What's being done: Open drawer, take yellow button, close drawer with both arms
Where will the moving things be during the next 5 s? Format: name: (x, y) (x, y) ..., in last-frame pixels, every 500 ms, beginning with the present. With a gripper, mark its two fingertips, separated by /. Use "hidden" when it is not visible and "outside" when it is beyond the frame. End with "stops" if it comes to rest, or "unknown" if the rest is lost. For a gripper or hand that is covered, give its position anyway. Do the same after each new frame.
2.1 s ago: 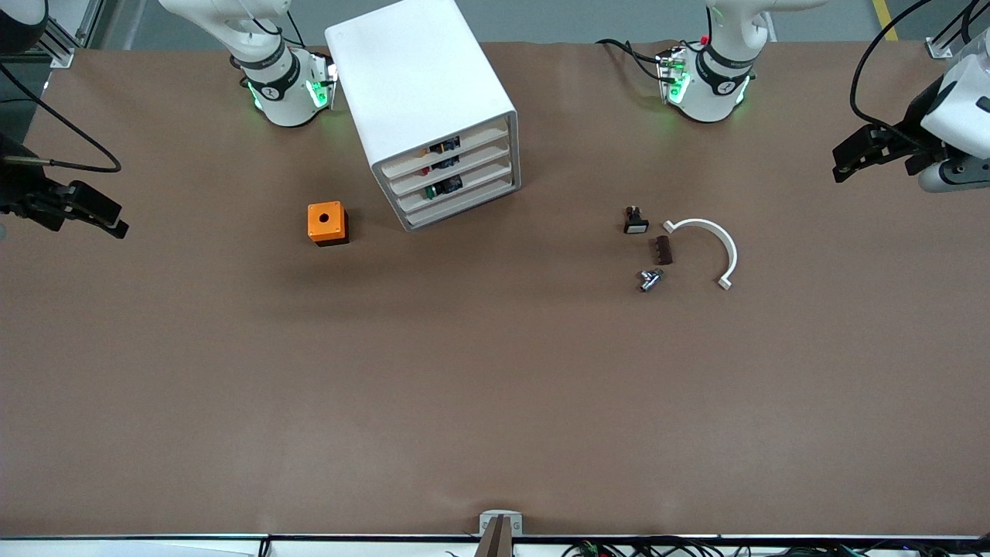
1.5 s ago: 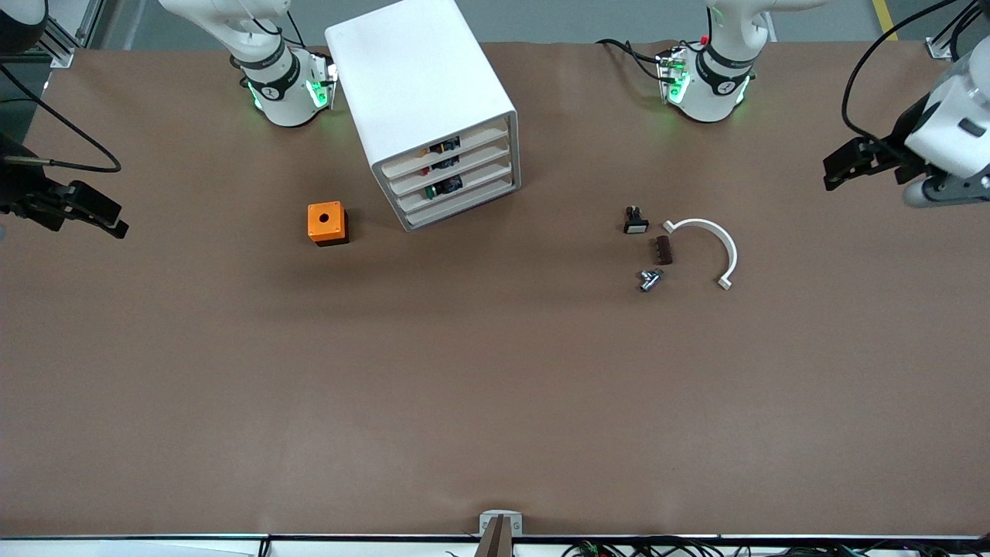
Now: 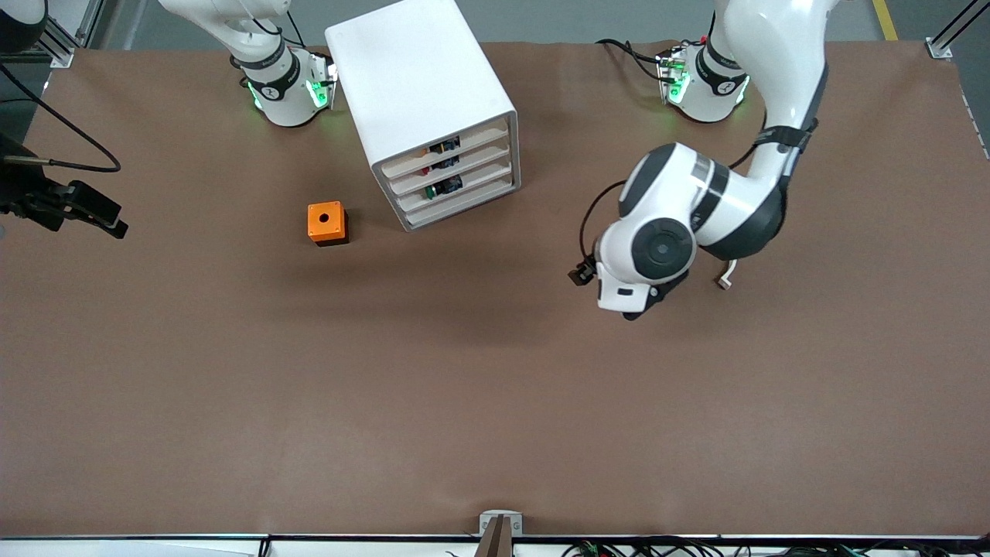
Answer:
white drawer: (425, 101) (425, 101) (425, 101) (425, 101) (425, 101) (425, 101) (432, 116) (448, 158) (452, 167) stops
yellow push button with dark body: (442, 147) (442, 147) (442, 147) (442, 147) (442, 147) (442, 147) (448, 159) (461, 193) (463, 203) stops
robot's left gripper: (582, 266)/(618, 235) (527, 232)/(543, 189) (502, 209)/(501, 168) (490, 184)/(483, 153) (482, 163)/(477, 141) (475, 150)/(472, 135) (472, 145)/(471, 140) (494, 195)/(493, 190) (499, 218)/(496, 199) (539, 254)/(538, 215) (614, 300)/(617, 256)
robot's right gripper: (63, 226)/(122, 233) (63, 226)/(122, 233) (63, 226)/(123, 233) (63, 226)/(123, 233) (63, 226)/(122, 233) (63, 226)/(122, 233) (66, 226)/(125, 233) (69, 231)/(127, 237) (106, 243)/(163, 245) (194, 216)/(244, 235) (297, 179)/(333, 216)

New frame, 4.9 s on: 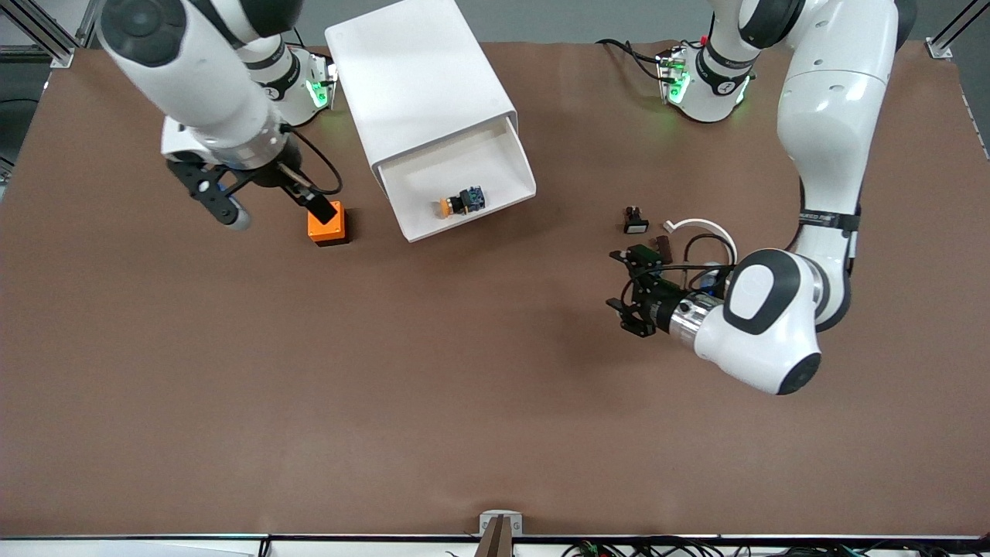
white drawer: (452, 167) (452, 167) (452, 167) (452, 167) (452, 167) (452, 167) (452, 167) (452, 167) (449, 161) (440, 139) (433, 121)
yellow push button with dark body: (463, 203) (463, 203) (463, 203) (463, 203) (459, 204) (407, 217) (356, 231) (282, 253) (182, 297) (156, 335) (178, 359)
robot's left gripper: (607, 296)/(610, 252) (653, 311)/(664, 266) (693, 315)/(723, 274) (711, 318)/(757, 291) (691, 320)/(742, 307) (633, 319)/(683, 312) (576, 310)/(623, 300) (509, 279)/(552, 264) (474, 238)/(515, 222) (459, 194)/(499, 177) (451, 177)/(490, 160)
robot's right gripper: (287, 181)/(324, 217) (383, 178)/(409, 218) (447, 185)/(468, 223) (458, 179)/(480, 215) (463, 191)/(474, 210) (460, 195)/(470, 212) (392, 207)/(406, 223) (289, 240)/(307, 252) (170, 278)/(192, 283) (148, 324)/(169, 324) (174, 352)/(192, 351)

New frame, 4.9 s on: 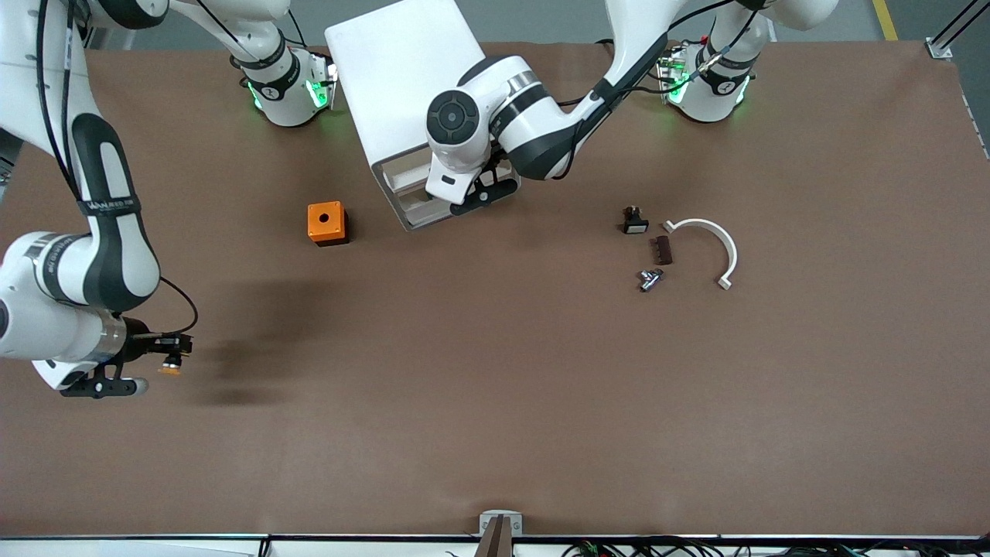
white drawer: (433, 122) (432, 116) (429, 109) (426, 101) stops
yellow push button with dark body: (173, 357) (192, 365) (200, 365) stops
robot's left gripper: (452, 179)/(491, 162) (451, 177)/(490, 159) (448, 171)/(487, 154) (460, 195)/(500, 177) (561, 287)/(600, 257) (692, 325)/(731, 290) (794, 299)/(845, 271) (835, 247)/(899, 233) (842, 199)/(909, 190) (834, 187)/(901, 180) (841, 187)/(908, 180)
robot's right gripper: (167, 347)/(186, 346) (185, 356)/(203, 356) (194, 357)/(211, 357) (177, 361)/(216, 359) (134, 354)/(180, 347) (74, 328)/(125, 319) (30, 286)/(88, 275) (3, 250)/(67, 238) stops

